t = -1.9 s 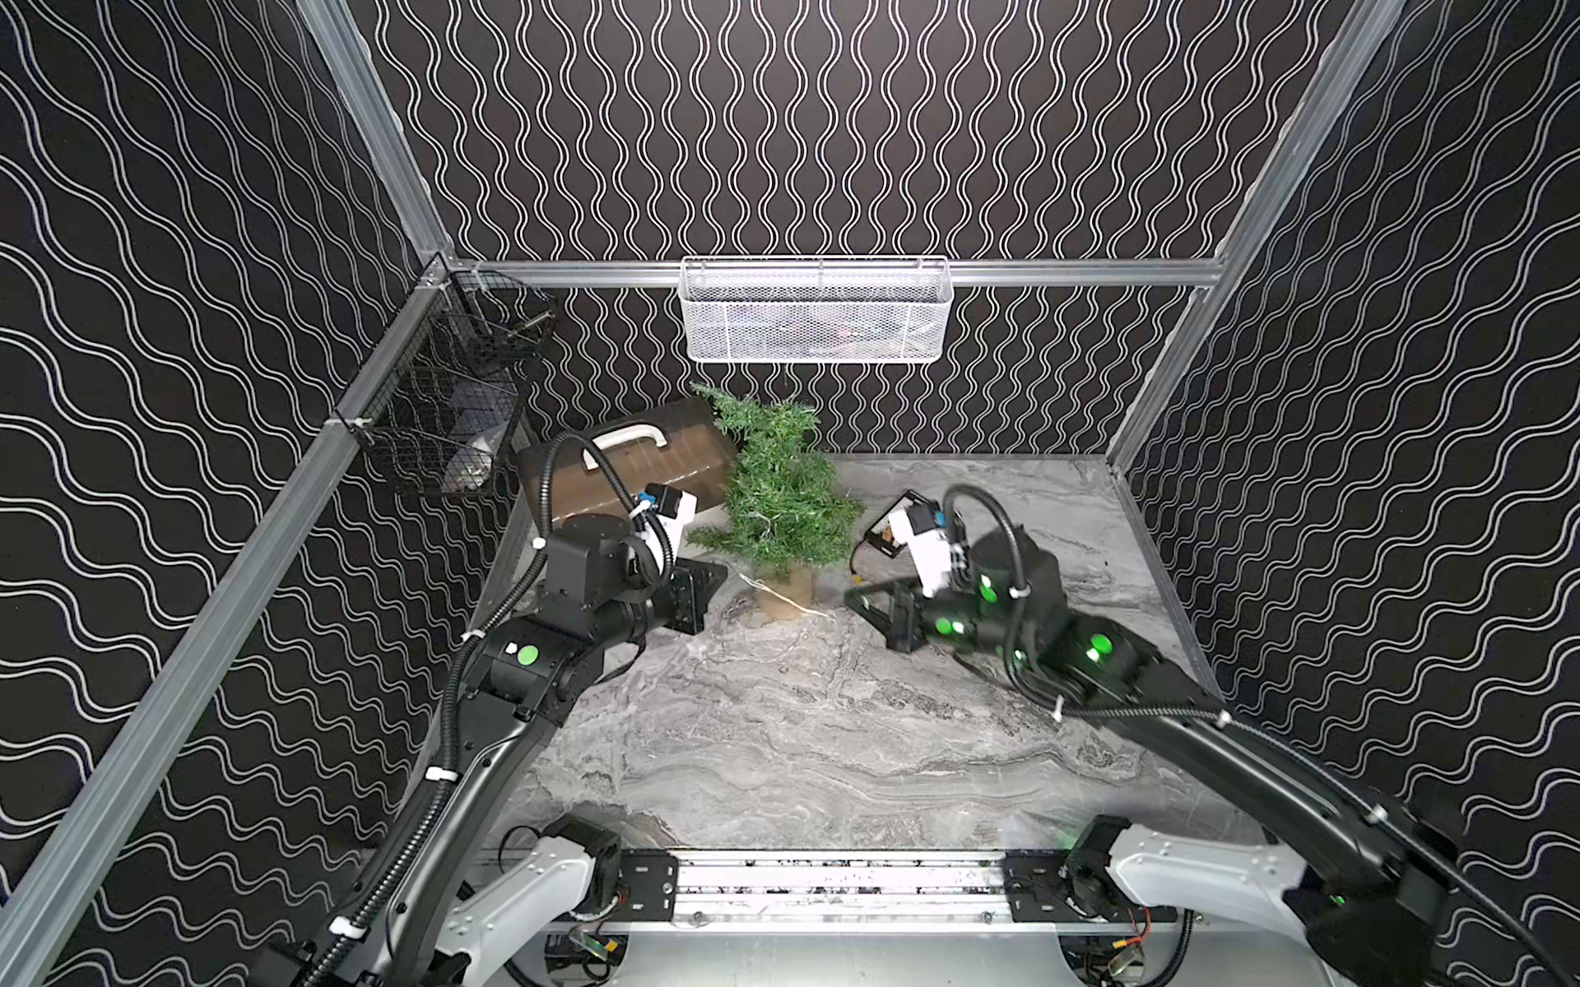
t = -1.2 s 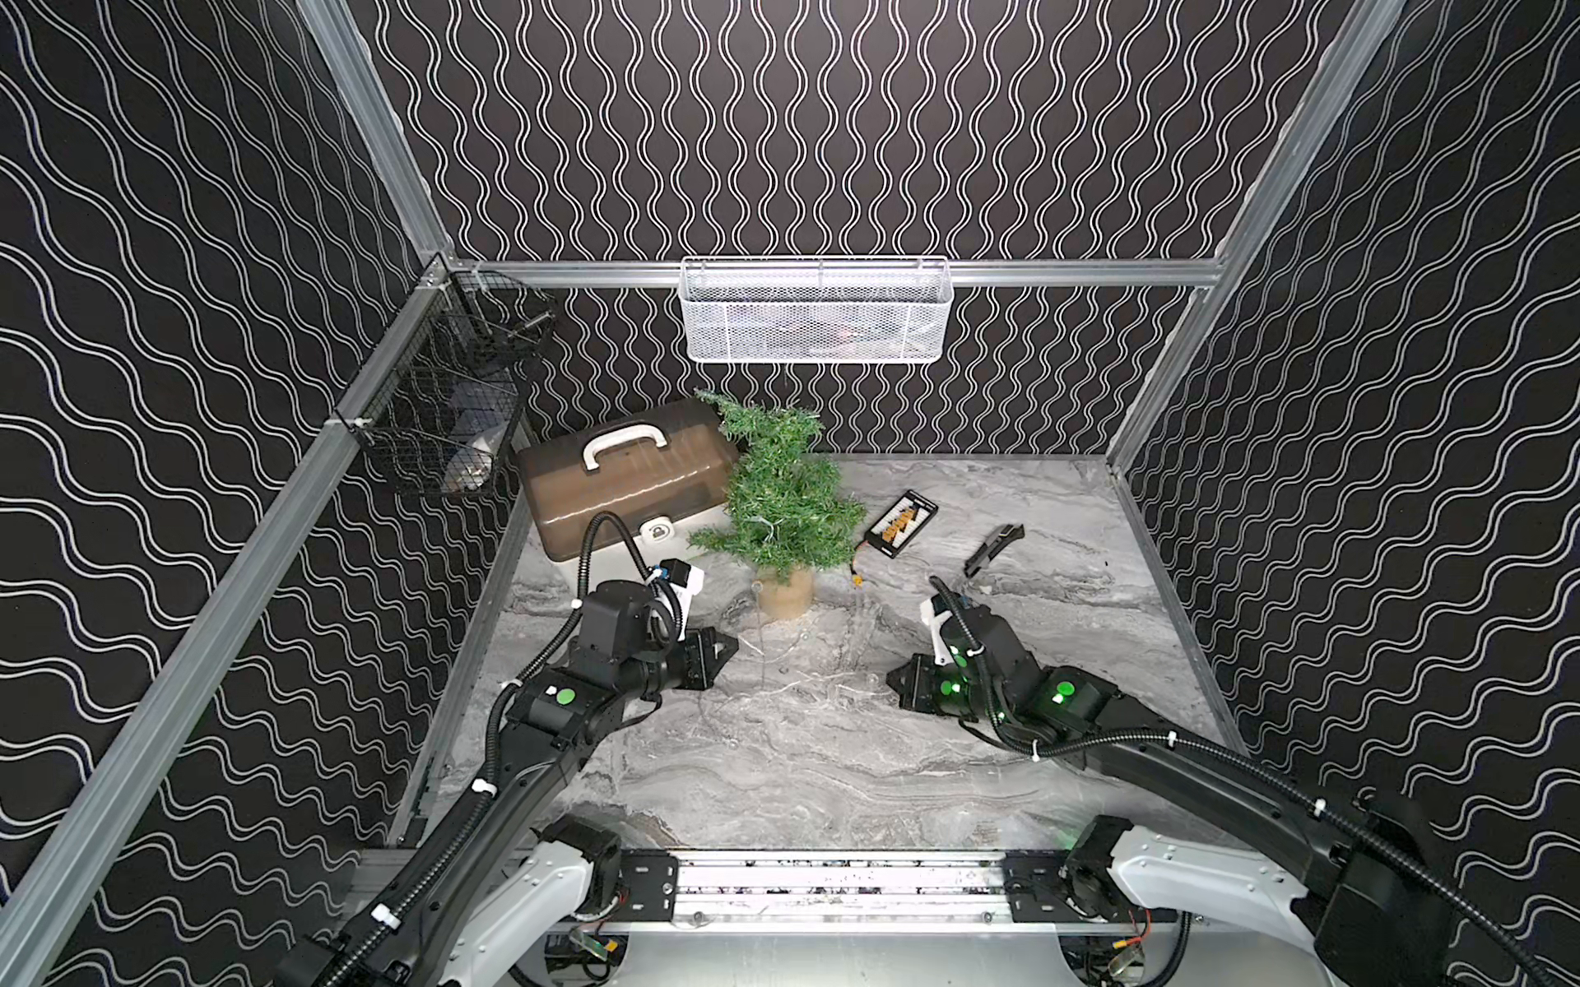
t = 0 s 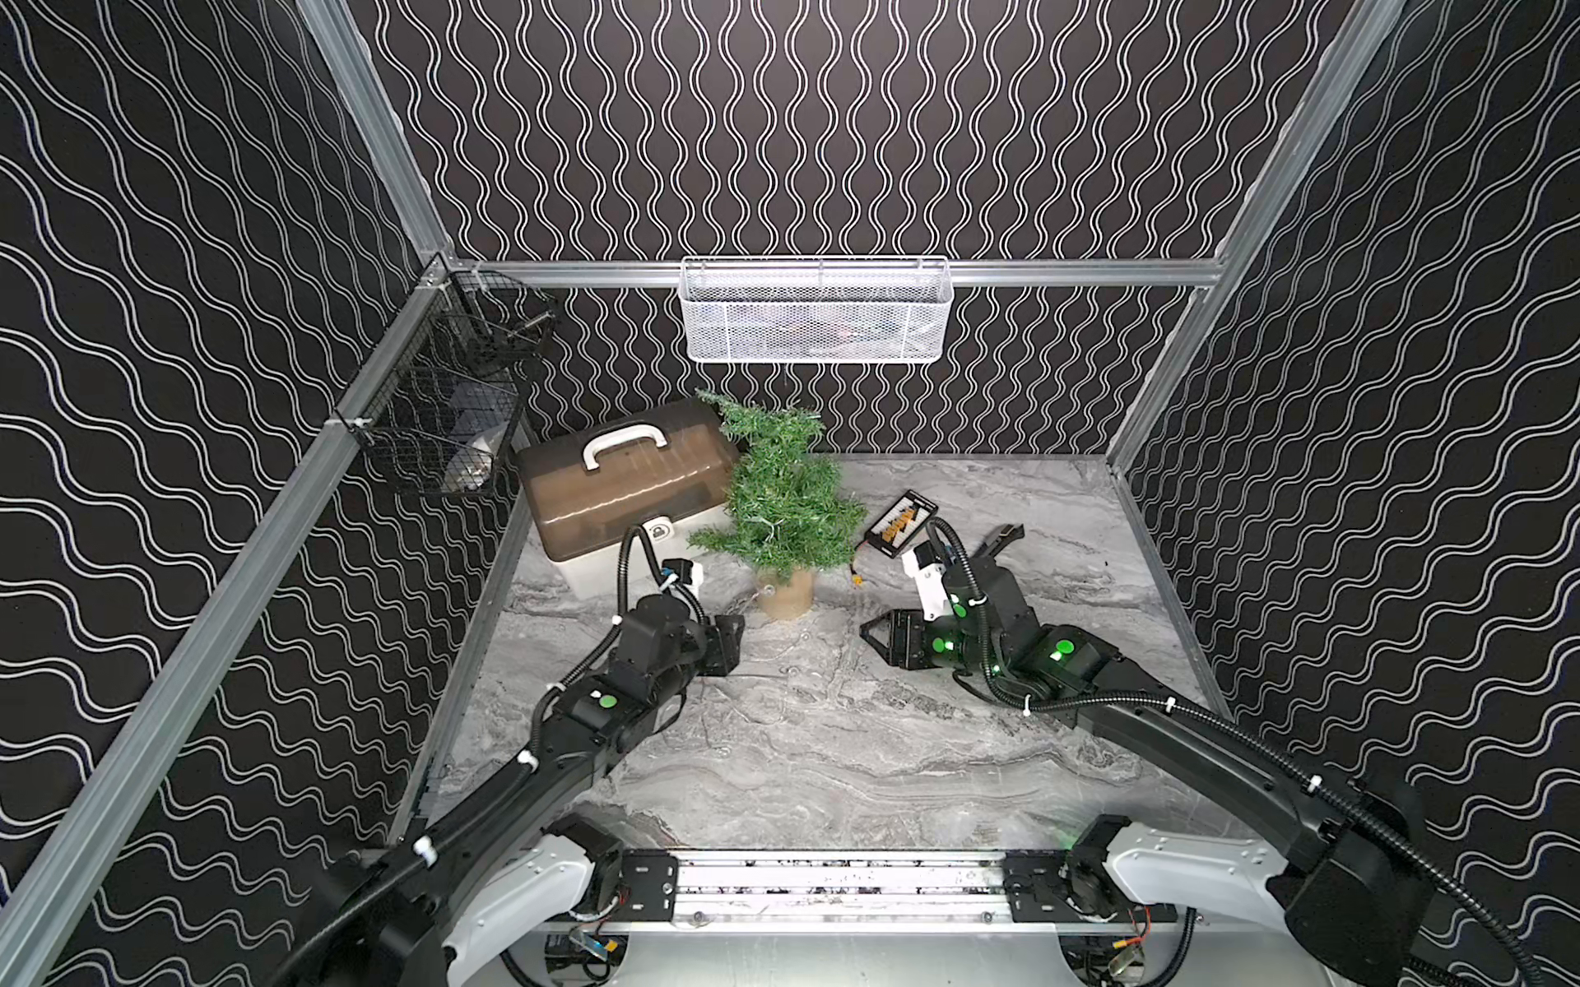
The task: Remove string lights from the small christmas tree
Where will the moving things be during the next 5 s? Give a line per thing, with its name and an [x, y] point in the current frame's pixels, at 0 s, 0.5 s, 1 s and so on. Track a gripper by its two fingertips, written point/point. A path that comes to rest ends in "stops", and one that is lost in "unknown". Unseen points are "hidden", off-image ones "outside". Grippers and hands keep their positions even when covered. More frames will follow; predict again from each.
star string lights: [787, 614] [795, 607] [795, 607] [795, 607] [794, 605] [796, 602] [805, 602] [809, 605] [813, 606] [817, 594] [824, 579]
robot's left gripper: [711, 621]/[744, 621] [755, 576]/[789, 584] [756, 571]/[774, 577] [761, 574]/[762, 574] [743, 548]/[745, 548] [778, 535]/[779, 536] [813, 533]/[814, 534] [832, 531]/[833, 532] [837, 530]/[838, 531] [848, 498]/[850, 498] [873, 441]/[874, 441]
robot's right gripper: [863, 630]/[889, 630] [870, 626]/[894, 627] [877, 620]/[898, 622] [880, 619]/[899, 620] [868, 610]/[886, 612] [865, 576]/[882, 577] [827, 527]/[845, 530] [799, 515]/[821, 516] [800, 473]/[823, 476] [854, 421]/[863, 426] [894, 454]/[904, 460]

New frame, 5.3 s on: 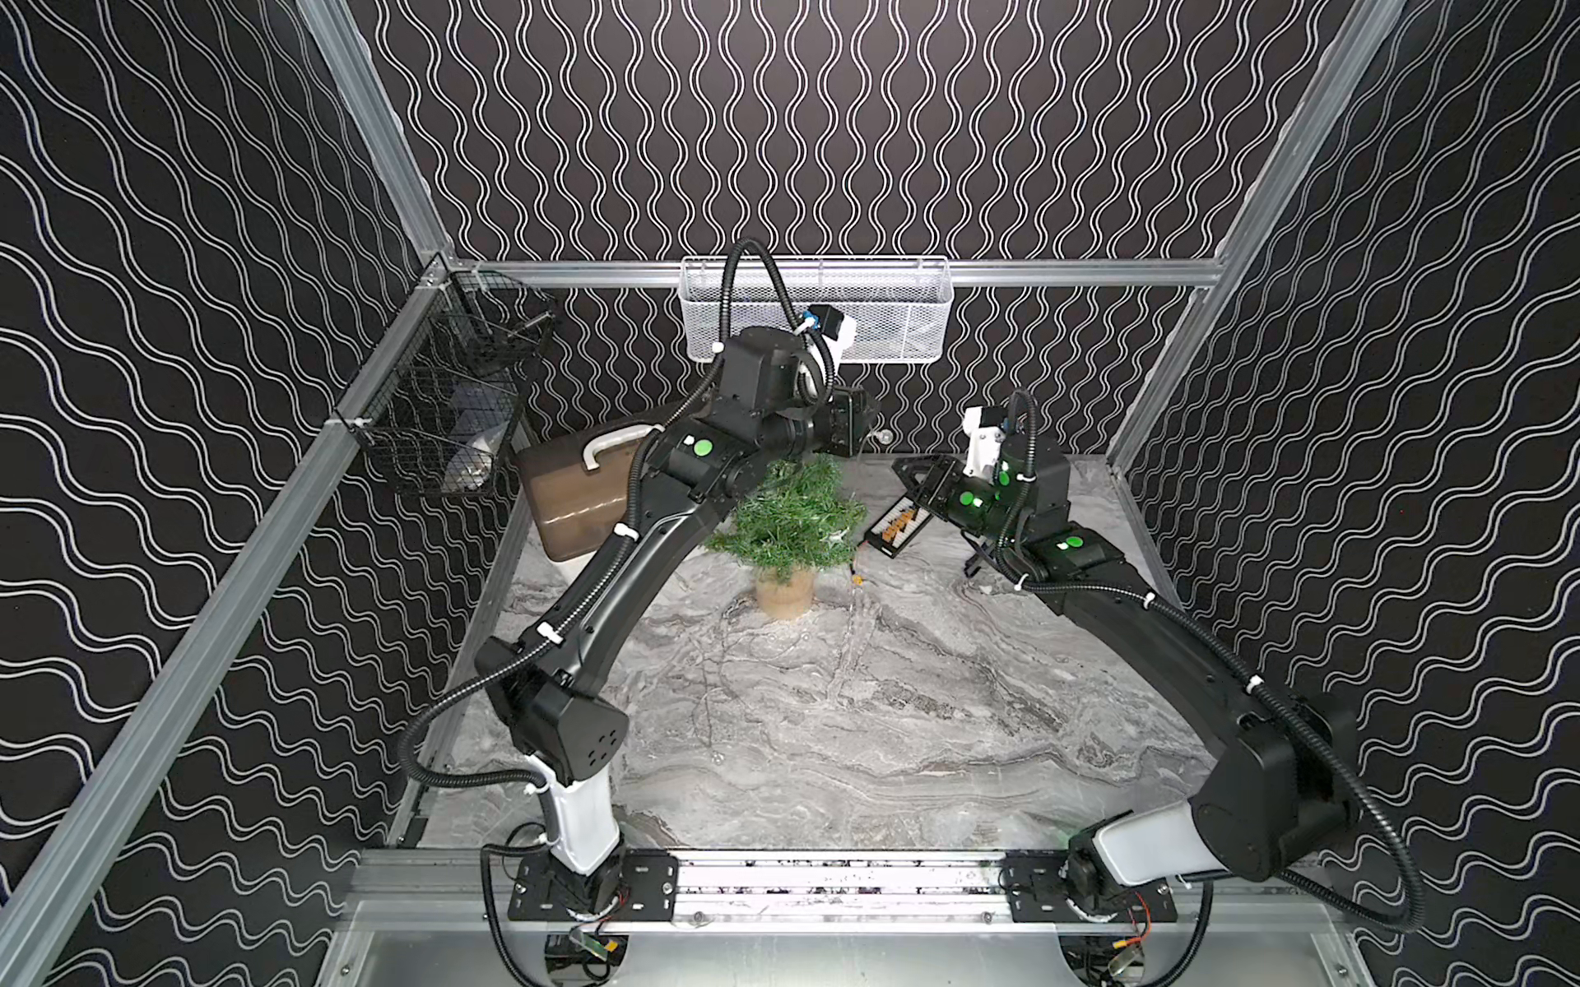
star string lights: [829, 570] [825, 560] [823, 558] [822, 558] [822, 558] [822, 558] [822, 558] [813, 551] [810, 548] [796, 545] [781, 543]
robot's left gripper: [876, 405]/[878, 406] [847, 356]/[852, 356] [817, 340]/[824, 340] [837, 358]/[842, 358] [847, 351]/[852, 351] [846, 350]/[851, 350] [846, 349]/[851, 349] [820, 316]/[826, 316] [828, 340]/[833, 340] [803, 324]/[809, 323] [717, 309]/[722, 308]
robot's right gripper: [896, 464]/[905, 471] [901, 481]/[909, 487] [889, 484]/[898, 491] [847, 511]/[864, 512] [826, 492]/[851, 490] [835, 475]/[862, 475] [861, 475]/[862, 475] [831, 474]/[832, 474] [808, 489]/[809, 489] [798, 487]/[798, 487] [782, 497]/[782, 497]

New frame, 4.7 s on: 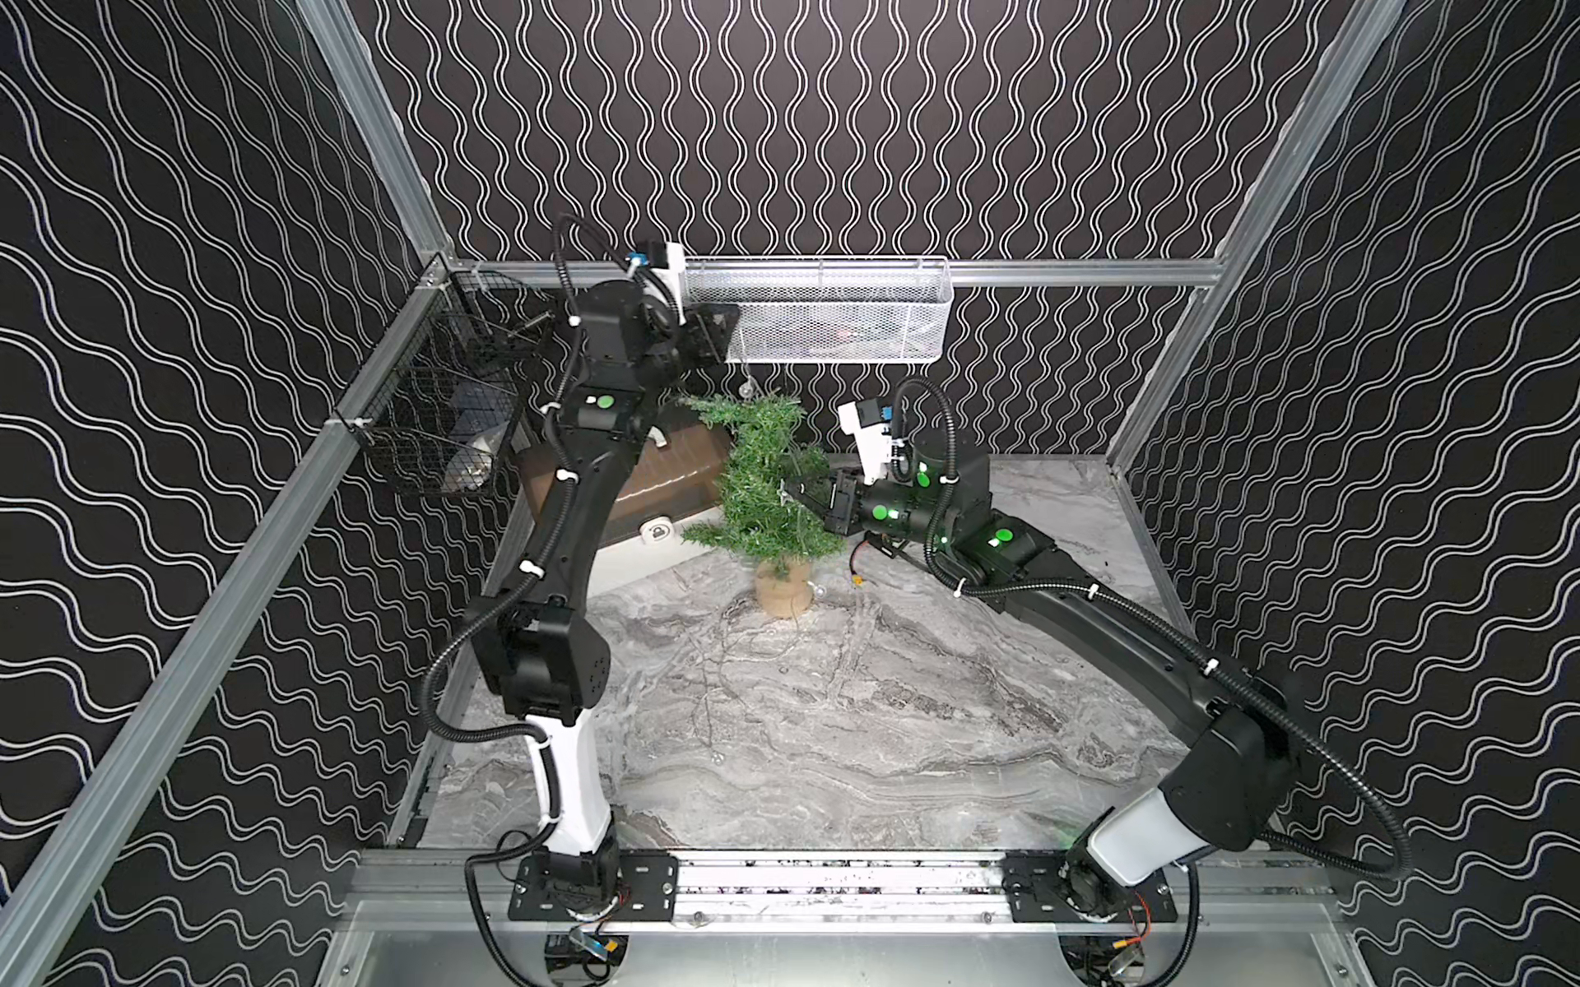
star string lights: [787, 543] [777, 543] [769, 544] [755, 551] [748, 558] stops
robot's left gripper: [733, 310]/[740, 309] [701, 317]/[708, 316] [694, 365]/[705, 363] [649, 419]/[661, 415] [662, 435]/[671, 432] [610, 460]/[622, 455] [638, 458]/[659, 448] [676, 455]/[685, 450] [691, 442]/[696, 440] [701, 453]/[706, 452] [719, 467]/[725, 464]
robot's right gripper: [788, 485]/[789, 485] [778, 504]/[778, 504] [775, 411]/[776, 411] [689, 416]/[690, 415] [689, 403]/[689, 403] [640, 476]/[641, 476] [686, 498]/[686, 497] [701, 511]/[702, 510] [697, 489]/[698, 489] [698, 500]/[699, 500] [698, 506]/[699, 506]

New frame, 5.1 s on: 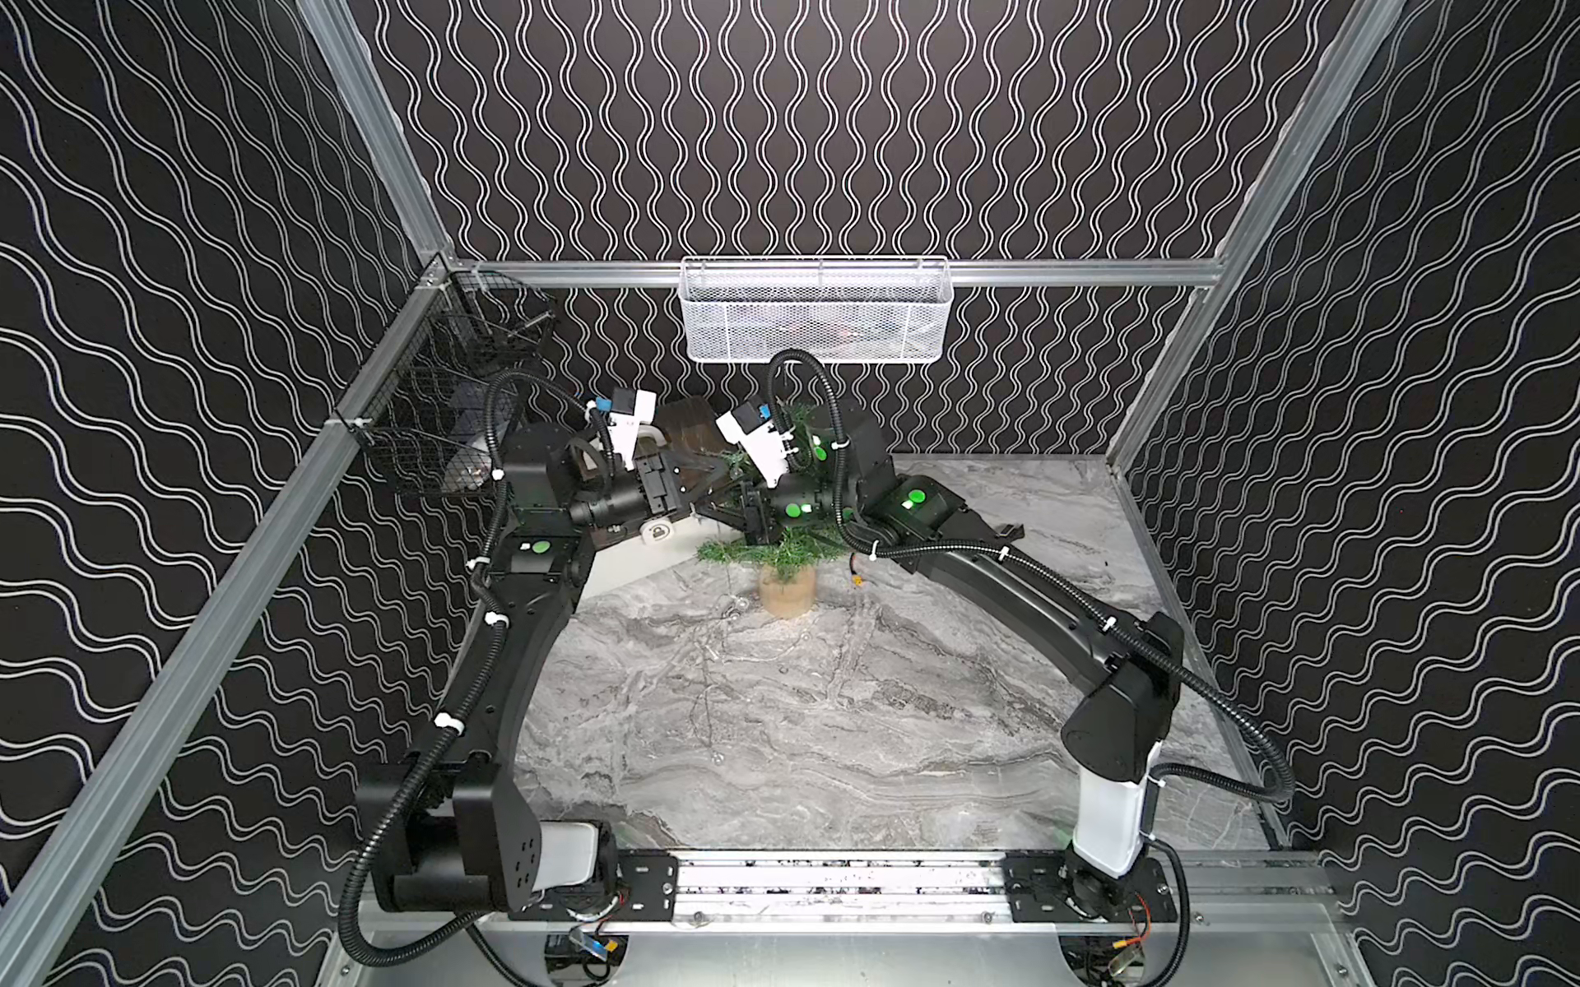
star string lights: [746, 568] [743, 565] [740, 562] [730, 565] [715, 594] [712, 629] [713, 634] [708, 634] [707, 636] [713, 640] [723, 642]
small green christmas tree: [778, 506] [780, 504] [787, 501] [794, 499] [801, 501] stops
robot's left gripper: [720, 469]/[726, 465] [714, 451]/[715, 451] [708, 426]/[709, 426] [681, 411]/[682, 411] [619, 484]/[620, 484] [603, 502]/[605, 502] [646, 547]/[647, 546] [572, 535]/[574, 534] [497, 499]/[500, 499] [604, 589]/[618, 586] [673, 600]/[702, 594]
robot's right gripper: [698, 506]/[698, 505] [700, 517]/[710, 509] [749, 491]/[776, 483] [762, 494]/[790, 488] [771, 493]/[800, 488] [767, 499]/[794, 493] [783, 530]/[809, 521] [828, 542]/[857, 534] [835, 535]/[865, 529] [861, 544]/[891, 542] [869, 557]/[898, 557]

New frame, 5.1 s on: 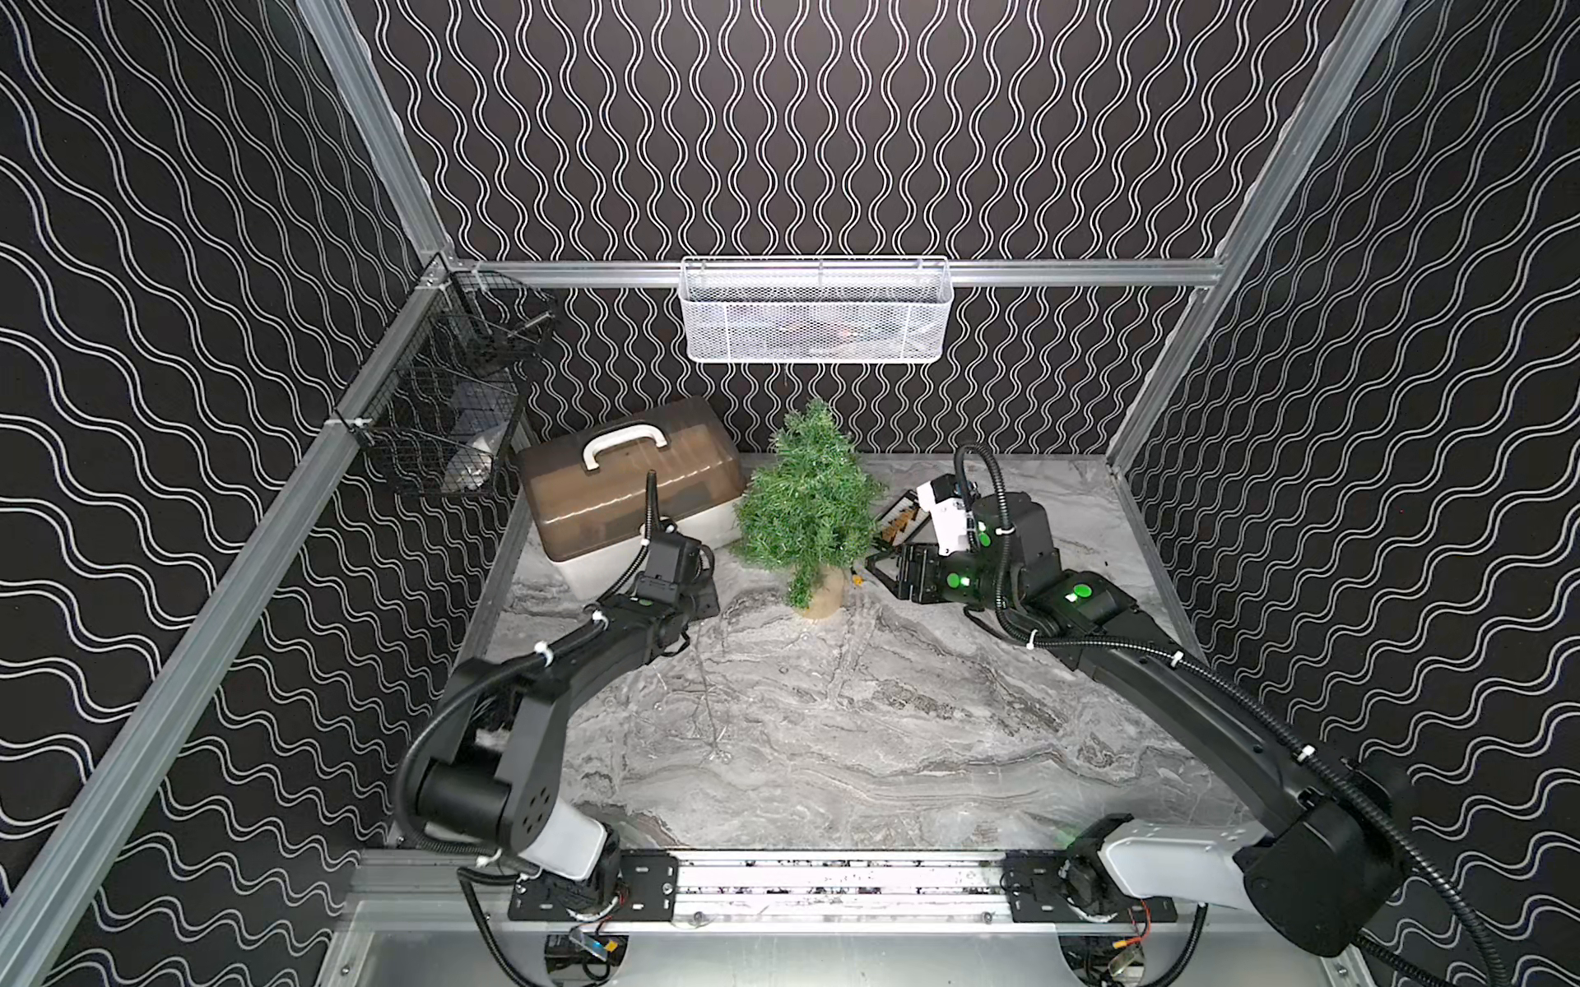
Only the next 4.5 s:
robot's left gripper: [680, 592]/[709, 586] [686, 573]/[710, 566] [701, 582]/[703, 582] [659, 617]/[663, 616] [657, 594]/[695, 581] [625, 571]/[688, 577] [623, 603]/[683, 608] [613, 597]/[673, 596] stops
robot's right gripper: [869, 562]/[897, 562] [867, 566]/[895, 567] [871, 561]/[896, 562] [880, 563]/[904, 564] [885, 564]/[913, 565] [1010, 535]/[1066, 566] [1040, 613]/[1103, 637] [1026, 600]/[1087, 618] [1019, 590]/[1078, 605] [1018, 589]/[1078, 604]

